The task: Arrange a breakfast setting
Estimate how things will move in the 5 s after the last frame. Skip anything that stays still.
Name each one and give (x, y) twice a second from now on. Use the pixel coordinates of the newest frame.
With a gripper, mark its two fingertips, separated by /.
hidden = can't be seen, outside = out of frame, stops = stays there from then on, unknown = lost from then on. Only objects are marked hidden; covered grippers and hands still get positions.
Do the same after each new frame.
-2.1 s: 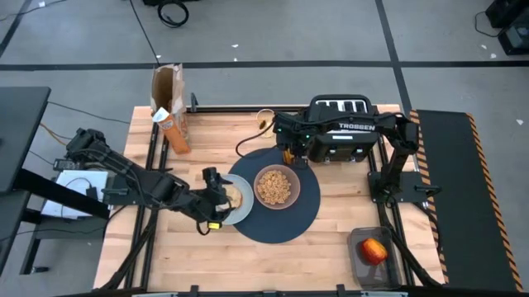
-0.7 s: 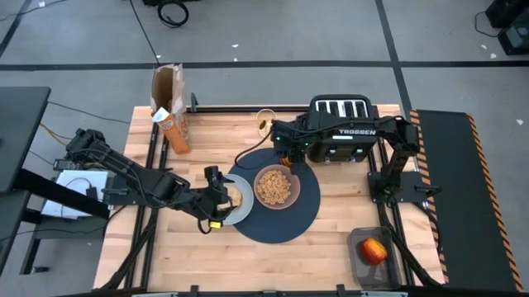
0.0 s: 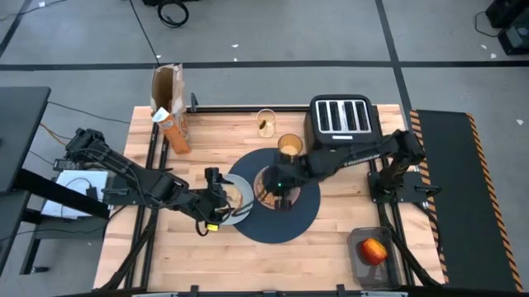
robot's left gripper: (234, 184)/(235, 208) (234, 186)/(234, 210) (234, 185)/(235, 209) (234, 185)/(235, 209) (235, 178)/(238, 201) (232, 185)/(234, 209) (231, 186)/(233, 209) (229, 170)/(233, 192) (230, 160)/(233, 182) stops
robot's right gripper: (270, 188)/(270, 182) (265, 199)/(265, 199) (262, 203)/(262, 203) (261, 207)/(261, 207) (270, 153)/(270, 152) (265, 130)/(266, 120) (263, 128)/(260, 116) (264, 129)/(260, 119) (262, 128)/(259, 120) (261, 123)/(259, 117) (257, 109)/(258, 103)

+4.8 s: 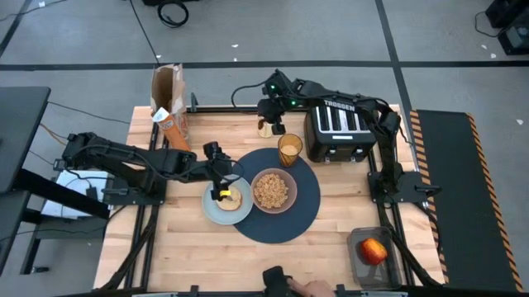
robot's left gripper: (231, 158)/(235, 180) (226, 151)/(229, 174) (222, 140)/(226, 164) (221, 142)/(225, 165) (221, 148)/(224, 171) stops
robot's right gripper: (260, 123)/(259, 118) (253, 107)/(257, 101) (250, 120)/(256, 117) (249, 123)/(255, 120) (255, 124)/(262, 122) (261, 124)/(267, 122) (263, 122)/(266, 122) (261, 120)/(263, 119) (262, 115)/(262, 114) (265, 107)/(265, 106) (269, 102)/(270, 101)

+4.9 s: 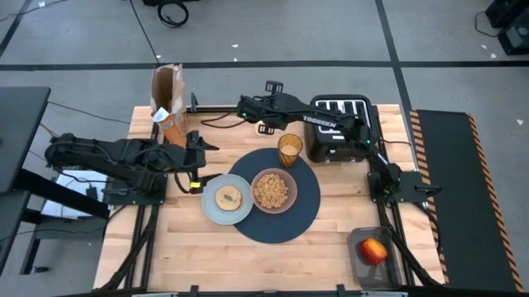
robot's left gripper: (221, 150)/(223, 174) (223, 160)/(224, 184) (242, 169)/(243, 192) (252, 183)/(252, 198) (252, 188)/(252, 190) (252, 189)/(252, 190) (252, 188)/(252, 190) (250, 187)/(250, 188) (244, 179)/(244, 180) (251, 180)/(251, 182) (251, 178)/(251, 179)
robot's right gripper: (269, 103)/(269, 102) (272, 110)/(272, 109) (259, 165)/(259, 164) (256, 174)/(255, 173) (255, 176)/(254, 175) (253, 178)/(252, 174) (259, 175)/(258, 163) (273, 171)/(272, 158) (266, 177)/(268, 165) (245, 183)/(247, 168) (245, 176)/(245, 171)

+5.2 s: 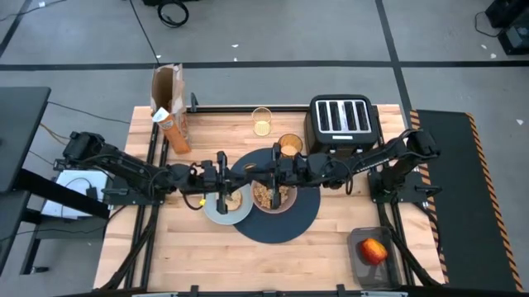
gold spoon: (249, 176) (249, 174) (249, 173) (250, 173) (251, 173) (254, 171) (284, 181) (304, 192) (313, 199) (308, 198) (307, 196)
robot's left gripper: (251, 178)/(252, 179) (251, 177)/(251, 179) (253, 174)/(253, 176) (255, 174)/(255, 176) (255, 174)/(255, 177) (252, 174)/(253, 187) (229, 175)/(232, 193) (224, 193)/(224, 211) (229, 199)/(229, 217) stops
robot's right gripper: (245, 173)/(245, 172) (245, 178)/(245, 172) (244, 174)/(245, 171) (244, 172)/(244, 171) (244, 171)/(244, 170) (249, 168)/(249, 167) (280, 180)/(280, 179) (309, 189)/(309, 189) (310, 193)/(310, 193) (304, 192)/(305, 192) (304, 189)/(306, 189)

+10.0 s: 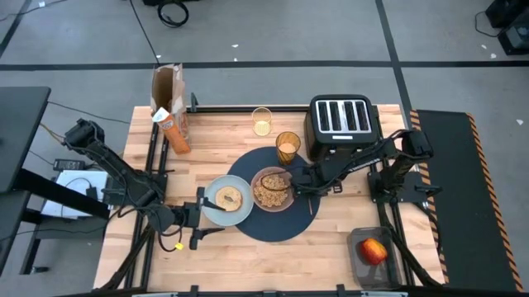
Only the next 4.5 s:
robot's right gripper: (310, 193)/(313, 192) (312, 206)/(315, 205) (311, 210)/(314, 208) (314, 209)/(316, 207) (315, 207)/(318, 206) (327, 207)/(329, 205) (367, 260)/(375, 247) (380, 276)/(393, 267) (377, 268)/(387, 262) (365, 268)/(375, 264)

